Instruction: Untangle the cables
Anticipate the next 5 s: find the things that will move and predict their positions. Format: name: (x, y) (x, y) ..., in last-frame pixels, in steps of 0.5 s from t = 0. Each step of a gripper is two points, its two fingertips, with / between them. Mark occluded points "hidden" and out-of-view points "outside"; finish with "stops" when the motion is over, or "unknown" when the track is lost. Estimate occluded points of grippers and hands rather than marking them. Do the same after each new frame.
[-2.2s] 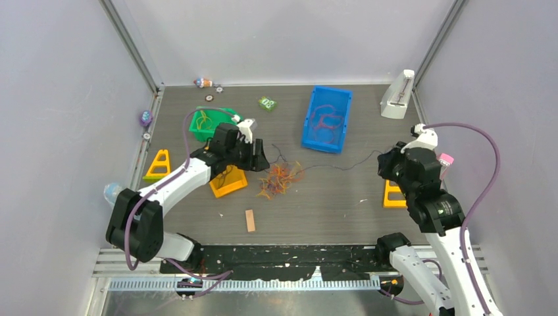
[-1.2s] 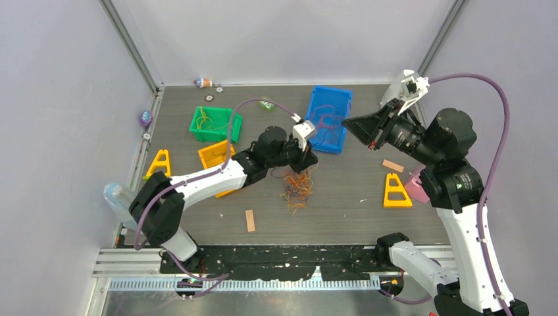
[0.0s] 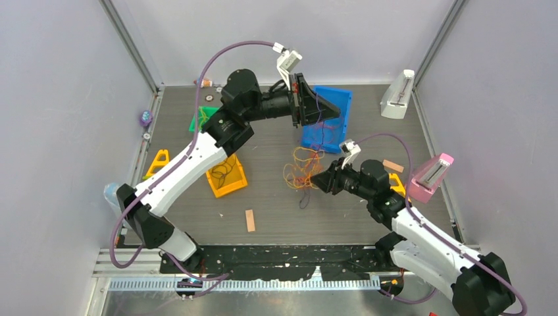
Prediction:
dark purple cable: (316, 140) (242, 96) (233, 122) (223, 149) (223, 163) stops
yellow cable: (303, 166) (355, 167) (357, 171) (359, 175) (359, 175) (351, 174) (318, 177) (307, 181) (305, 183) (305, 179) (309, 160)
dark purple cable: (305, 189) (340, 182) (342, 182) (343, 182) (344, 182) (342, 182) (319, 187) (311, 190) stops
yellow cable: (300, 173) (351, 174) (354, 176) (357, 179) (357, 179) (349, 177) (318, 180) (307, 186) (305, 189) (305, 189) (309, 186)
orange cable: (306, 175) (348, 175) (351, 178) (354, 180) (354, 180) (346, 179) (318, 184) (308, 187) stops
robot's left gripper: (339, 111)/(339, 111) (244, 73)/(244, 73) (222, 92)/(223, 92) (215, 128)/(216, 128) (208, 150)/(208, 150) (207, 155)/(217, 154) (221, 149)/(244, 149) (270, 163)/(287, 170) (292, 163)/(307, 168) (309, 172)/(311, 172) (319, 149)/(319, 150)
robot's right gripper: (311, 178)/(314, 176) (364, 177)/(365, 178) (372, 182)/(373, 183) (369, 179)/(370, 179) (366, 179)/(367, 179) (360, 176)/(361, 177) (325, 170)/(327, 170) (321, 171)/(334, 170) (314, 183)/(326, 183) (317, 180)/(330, 179) (305, 184)/(324, 178)

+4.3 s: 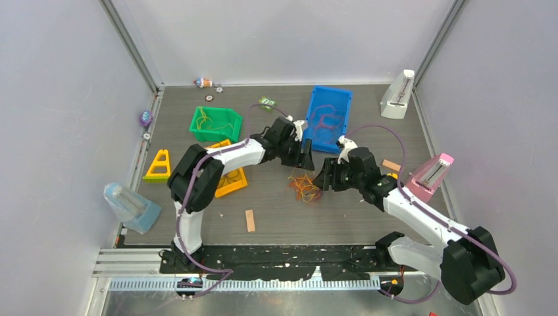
yellow cable: (303, 184) (308, 166) (312, 147) (299, 120) (285, 115) (281, 120) (277, 116) (280, 127) (286, 146) (289, 156) (292, 164)
dark purple cable: (308, 190) (310, 188) (312, 187) (320, 188) (331, 193) (334, 194) (329, 191) (315, 177) (309, 172) (312, 182) (312, 184)
yellow cable: (304, 189) (308, 187) (311, 184) (323, 187) (334, 190) (337, 190) (334, 189) (318, 180) (309, 179) (313, 186) (312, 188)
orange cable: (305, 189) (308, 187) (311, 186) (320, 191) (334, 197) (340, 197) (335, 194) (317, 183) (304, 181) (306, 189) (305, 189)
robot's left gripper: (302, 167)/(314, 169) (315, 160)/(315, 160) (324, 142)/(324, 142) (270, 58)/(270, 58) (244, 57)/(244, 57) (248, 64)/(248, 64) (247, 65)/(247, 65) (253, 91)/(253, 91) (288, 132)/(289, 133) (293, 139)/(297, 143) (298, 151)/(304, 156)
robot's right gripper: (314, 182)/(326, 181) (311, 182)/(330, 178) (294, 180)/(312, 174) (316, 187)/(324, 187) (329, 180)/(350, 184) (321, 174)/(344, 172) (302, 168)/(318, 162) (312, 146)/(312, 145) (310, 148)/(310, 147) (309, 154)/(310, 154) (308, 154)/(308, 154)

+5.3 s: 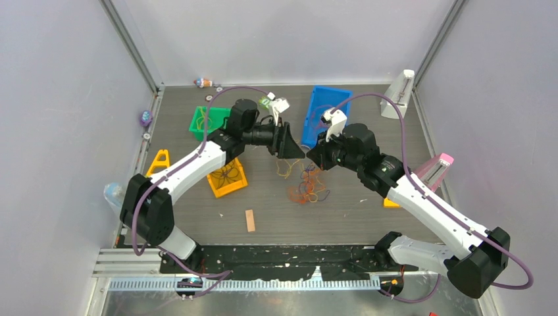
yellow cable: (292, 165) (295, 157) (295, 148) (275, 122) (227, 109) (228, 112) (218, 123) stops
dark purple cable: (312, 184) (312, 184) (308, 166) (307, 152) (349, 166) (344, 168) (339, 166) (324, 167) (300, 174) (292, 185) (293, 187)
yellow cable: (312, 188) (312, 189) (302, 180) (307, 163) (339, 167) (336, 169) (331, 168) (318, 170) (300, 178) (295, 191) (300, 192)
orange cable: (305, 189) (305, 189) (300, 187) (314, 172) (350, 168) (347, 168) (342, 167) (328, 169) (310, 177) (310, 189) (311, 190)
robot's left gripper: (300, 150)/(305, 155) (305, 152)/(305, 153) (303, 142)/(303, 142) (265, 105)/(265, 105) (230, 95)/(231, 95) (227, 92)/(228, 92) (223, 123)/(224, 123) (209, 127)/(226, 125) (214, 127)/(240, 128) (245, 173)/(265, 183) (270, 189)/(284, 200)
robot's right gripper: (307, 154)/(308, 154) (303, 157)/(311, 153) (300, 182)/(319, 173) (326, 177)/(327, 177) (360, 174)/(361, 175) (354, 173)/(355, 173) (351, 168)/(352, 168) (339, 170)/(340, 170) (316, 178)/(317, 177) (311, 186)/(328, 183) (315, 188)/(330, 184)

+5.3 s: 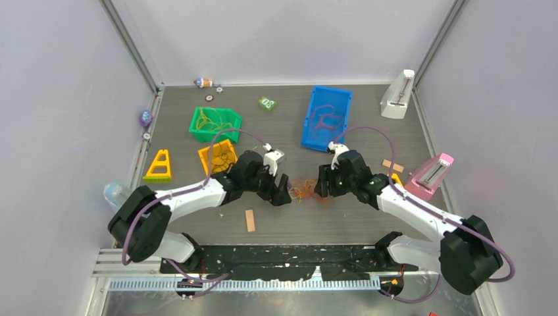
dark purple cable: (296, 188) (304, 190) (308, 196) (311, 198) (307, 187) (289, 177) (284, 175) (278, 173) (271, 170) (263, 166) (262, 158)
yellow cable: (302, 192) (308, 193) (308, 199) (304, 198) (298, 183) (297, 185) (293, 182) (295, 182) (299, 182) (288, 185) (274, 184)
orange cable: (311, 190) (311, 193) (309, 197) (308, 196) (315, 184) (323, 185) (320, 186) (322, 186) (326, 185) (321, 188) (310, 191)
robot's left gripper: (277, 190)/(291, 199) (286, 189)/(301, 197) (282, 189)/(298, 198) (289, 187)/(298, 191) (277, 171)/(278, 171) (261, 174)/(262, 174) (261, 171)/(262, 171) (234, 152)/(234, 152) (222, 153)/(223, 153) (190, 145)/(191, 144) (249, 133)/(249, 133)
robot's right gripper: (315, 190)/(328, 187) (307, 195)/(307, 194) (309, 193)/(324, 188) (310, 197)/(312, 196) (334, 179)/(335, 179) (339, 181)/(362, 186) (329, 195)/(346, 194) (365, 184)/(366, 185) (379, 181)/(379, 181) (398, 184)/(398, 185) (342, 173)/(356, 175)

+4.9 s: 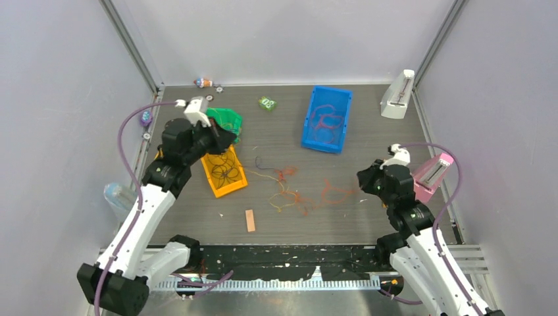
dark purple cable: (257, 161) (276, 149) (282, 152) (284, 155) (284, 155) (291, 153) (295, 143) (293, 143) (291, 146) (280, 130) (246, 92)
yellow cable: (273, 188) (277, 174) (280, 175) (281, 176) (280, 176) (283, 182) (287, 183) (286, 182) (285, 182) (277, 170) (253, 141)
orange cable: (312, 191) (306, 189) (309, 189) (310, 189) (310, 189) (310, 189) (311, 189) (311, 189) (310, 190) (305, 185) (288, 170)
robot's left gripper: (234, 134)/(235, 134) (268, 126)/(268, 127) (281, 129)/(282, 129) (284, 132)/(285, 132) (283, 130)/(284, 130) (274, 126)/(290, 137) (278, 140)/(291, 153) (299, 139)/(300, 140) (293, 126)/(293, 126) (289, 118)/(289, 118) (219, 62)/(219, 62)
robot's right gripper: (358, 174)/(360, 174) (320, 173)/(338, 168) (294, 157)/(303, 148) (283, 153)/(289, 143) (286, 148)/(286, 147) (299, 146)/(299, 146) (305, 123)/(306, 122) (291, 128)/(303, 120) (292, 177)/(308, 170) (275, 170)/(278, 169) (334, 181)/(335, 181)

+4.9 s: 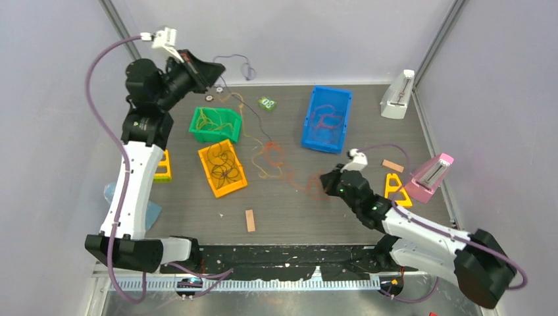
dark purple cable: (243, 91) (263, 95) (282, 99) (295, 97) (292, 93) (289, 89) (258, 118) (229, 148) (225, 161) stops
yellow cable: (251, 141) (260, 142) (269, 142) (277, 148) (291, 171) (295, 175) stops
orange cable: (289, 171) (280, 167) (271, 162) (274, 162) (283, 164) (290, 167) stops
robot's left gripper: (226, 67)/(226, 67) (227, 62)/(228, 62) (274, 80)/(274, 80) (289, 84)/(289, 84) (279, 67)/(279, 67) (279, 66)/(279, 67) (247, 96)/(248, 96) (219, 134)/(220, 134) (209, 165)/(209, 165) (194, 167)/(195, 167) (208, 163)/(209, 163)
robot's right gripper: (321, 176)/(322, 176) (306, 173)/(325, 170) (276, 152)/(293, 137) (275, 131)/(275, 130) (317, 186)/(318, 186) (316, 183)/(336, 184) (313, 176)/(335, 172) stops

